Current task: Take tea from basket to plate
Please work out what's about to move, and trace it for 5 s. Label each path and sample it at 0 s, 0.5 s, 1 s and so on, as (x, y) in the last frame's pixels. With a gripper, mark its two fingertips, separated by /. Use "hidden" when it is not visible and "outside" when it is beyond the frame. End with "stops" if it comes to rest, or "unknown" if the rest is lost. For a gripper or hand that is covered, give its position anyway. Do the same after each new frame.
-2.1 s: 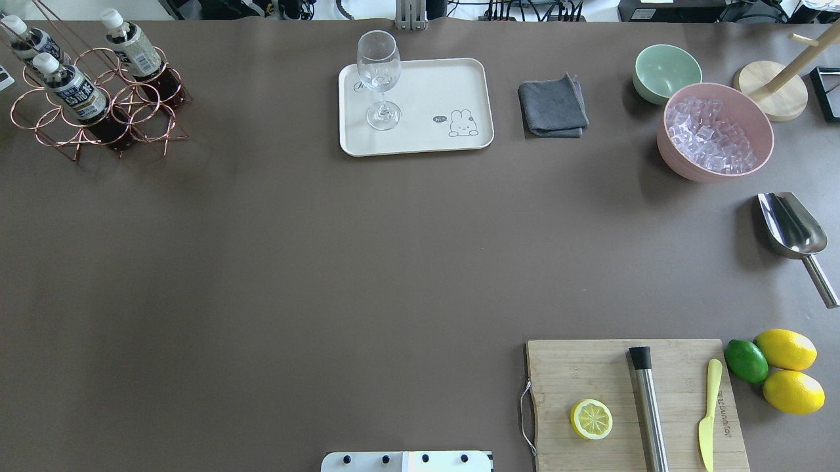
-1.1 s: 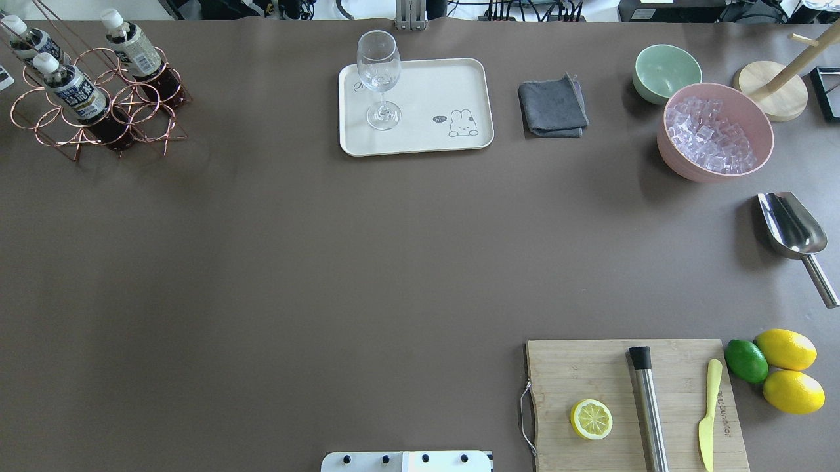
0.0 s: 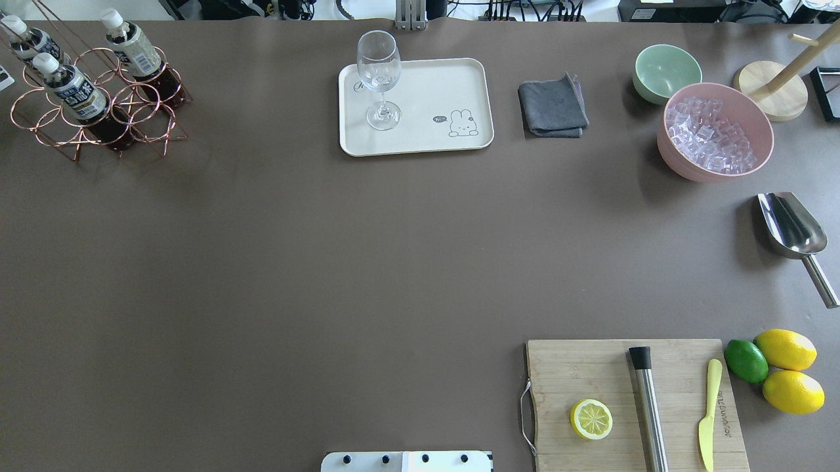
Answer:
copper wire basket: (94, 94) (94, 94) (94, 94) (94, 94) (94, 94) (94, 94) (93, 93) (92, 92) (77, 95) (55, 101) (112, 150)
white-capped tea bottle: (144, 62) (144, 62) (144, 62) (144, 62) (144, 62) (144, 62) (142, 61) (140, 59) (119, 56) (89, 53) (169, 95)
white-capped tea bottle: (85, 104) (85, 104) (85, 104) (85, 104) (85, 104) (85, 104) (83, 103) (81, 102) (60, 106) (32, 114) (109, 160)
white-capped tea bottle: (49, 63) (49, 63) (49, 63) (49, 63) (49, 63) (49, 63) (47, 63) (45, 63) hidden hidden (37, 130)
robot's left gripper: outside outside outside outside/(7, 53) outside/(18, 45) (14, 2)/(17, 50) (19, 5)/(21, 50) (22, 14)/(23, 37) outside outside outside/(3, 40)

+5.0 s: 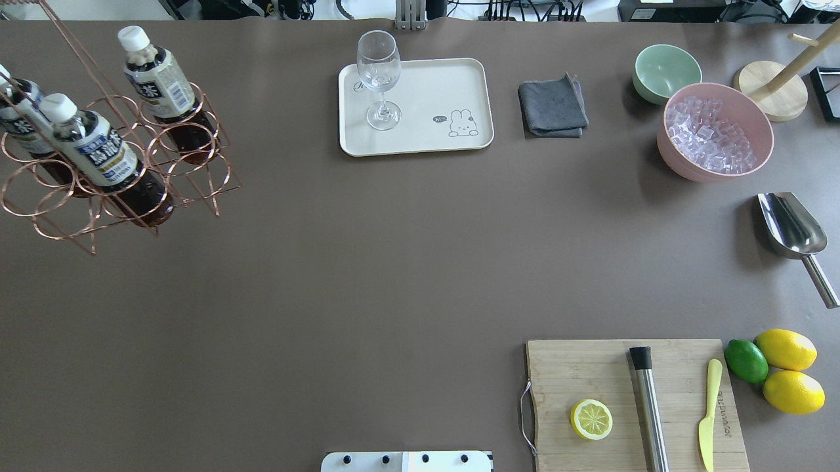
copper wire basket: (113, 151) (186, 186) (258, 227) (329, 269) (379, 302) (383, 316) (384, 313) stops
white-capped tea bottle: (171, 96) (240, 129) (307, 170) (373, 211) (421, 245) (426, 259) (426, 257) stops
white-capped tea bottle: (110, 161) (187, 197) (258, 242) (327, 287) (376, 322) (379, 332) (380, 330) stops
white-capped tea bottle: (37, 130) (116, 163) (188, 205) (258, 246) (309, 278) (315, 286) (317, 284) stops
robot's left gripper: (2, 24)/(5, 41) (115, 87)/(120, 103) (218, 140)/(222, 156) (291, 197)/(296, 214) (337, 235)/(341, 253) (349, 247)/(353, 265) stops
robot's right gripper: outside outside outside outside outside outside outside outside outside outside (759, 166)/(817, 167)

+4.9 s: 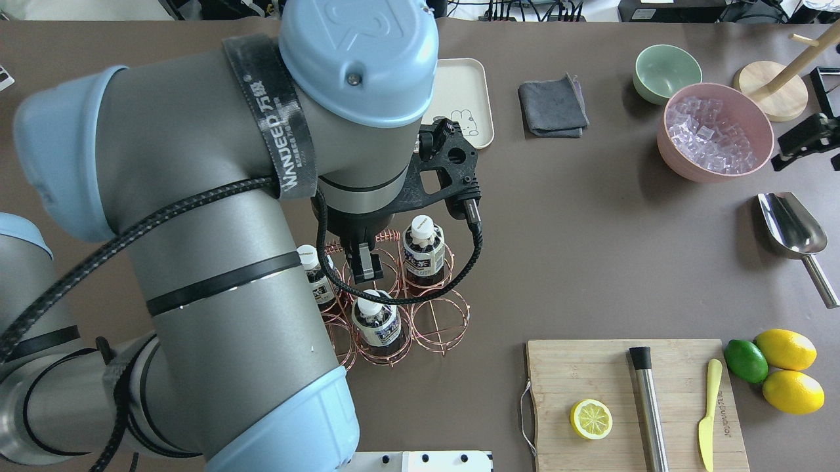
white-capped tea bottle: (424, 253) (424, 253) (424, 253) (424, 253) (424, 253) (423, 253) (420, 252) (423, 246) (437, 207) (450, 168) (459, 127)
robot's right gripper: (800, 169)/outside (675, 176)/(733, 185) (604, 192)/(659, 210) (508, 191)/(558, 220) (420, 190)/(466, 222) (398, 215)/(437, 240) (406, 228)/(427, 241) (411, 225)/(431, 238) (428, 216)/(449, 231) (441, 144)/(463, 161) (432, 59)/(452, 76)

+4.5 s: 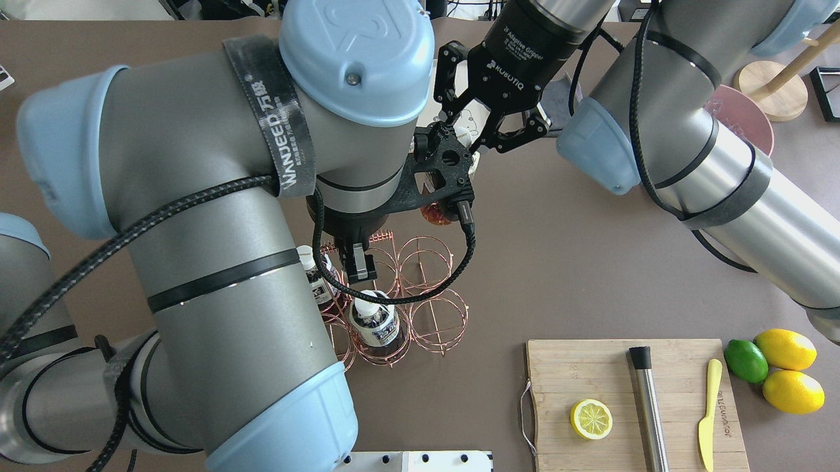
copper wire basket: (382, 307) (381, 306) (381, 304) (361, 264) (311, 240) (236, 206) (155, 167) (83, 129) (65, 95) (67, 75) (70, 69)
white-capped tea bottle: (450, 169) (459, 128) (468, 87) (484, 88) (481, 75) (471, 75) (461, 81) (452, 86) stops
white-capped tea bottle: (378, 324) (377, 323) (376, 323) (360, 282) (311, 263) (228, 226) (137, 183) (57, 141) (41, 106) (46, 82) (52, 75)
white-capped tea bottle: (316, 279) (315, 279) (314, 278) (297, 236) (247, 213) (170, 174) (87, 130) (14, 88) (6, 62) (12, 45) (19, 40)
robot's left gripper: (347, 245)/(350, 262) (346, 245)/(349, 261) (343, 243)/(346, 260) (321, 213)/(324, 230) (262, 167)/(264, 184) (165, 113)/(163, 131) (28, 42)/(26, 61) outside outside outside outside
robot's right gripper: (441, 147)/(462, 164) (432, 61)/(451, 78) (461, 45)/(480, 59) (485, 55)/(503, 66) (486, 45)/(504, 55) (463, 47)/(481, 56) (456, 57)/(474, 66) (453, 61)/(472, 69) (440, 52)/(479, 69) (443, 58)/(494, 80) (545, 119)/(597, 143)

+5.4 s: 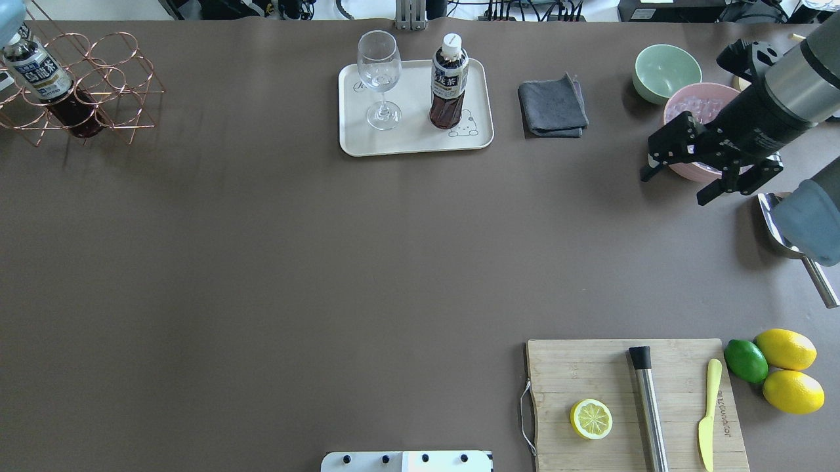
robot's left gripper: outside outside outside outside/(8, 8) outside/(2, 24) outside outside/(2, 26) outside outside outside outside
robot's right gripper: (644, 179)/(697, 200) (745, 224)/(795, 232) outside outside outside outside outside outside outside outside outside

